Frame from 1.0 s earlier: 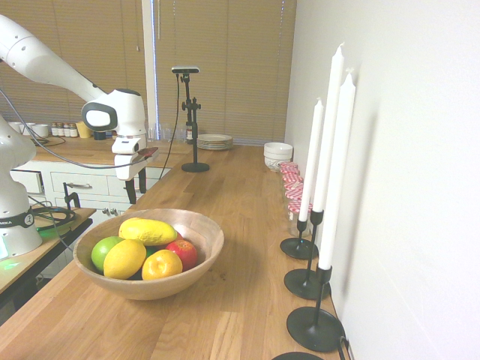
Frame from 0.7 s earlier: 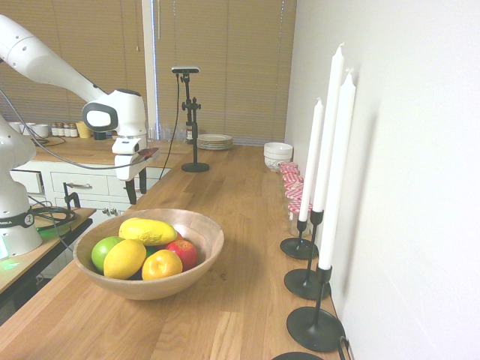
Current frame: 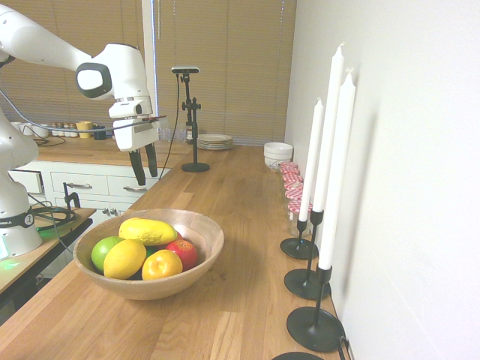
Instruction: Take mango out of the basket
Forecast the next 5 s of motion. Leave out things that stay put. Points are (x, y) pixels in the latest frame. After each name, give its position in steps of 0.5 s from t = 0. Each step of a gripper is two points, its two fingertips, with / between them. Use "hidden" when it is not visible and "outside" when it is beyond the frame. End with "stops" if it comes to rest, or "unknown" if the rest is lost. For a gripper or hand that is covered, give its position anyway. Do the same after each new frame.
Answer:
robot gripper with black fingers: (143, 184)/(155, 176) (132, 211)/(148, 199) (138, 232)/(155, 216) (139, 233)/(153, 221) (141, 231)/(152, 222) (144, 227)/(151, 223) (146, 225)/(150, 223) (145, 222)/(152, 219) (132, 230)/(150, 221) (137, 243)/(159, 229) (145, 258)/(171, 239)

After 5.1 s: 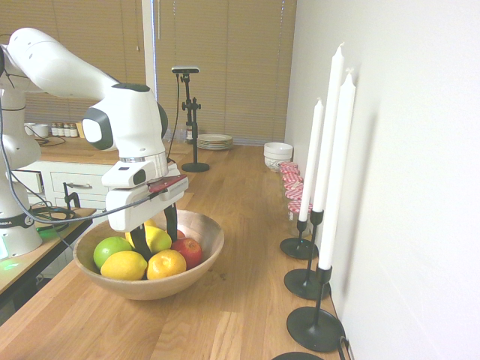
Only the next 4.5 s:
yellow mango: (149, 239) (149, 239) (149, 237) (166, 211) (186, 179) (201, 164) (205, 177) (208, 188) (207, 194) (206, 200)
robot gripper with black fingers: (147, 261)/(173, 241) (145, 259)/(169, 241) (151, 257)/(169, 239) (170, 227)/(183, 212) (192, 191)/(200, 179) (207, 175)/(211, 165) (211, 189)/(215, 178) (212, 199)/(217, 189) (211, 203)/(216, 193) (209, 207)/(215, 198)

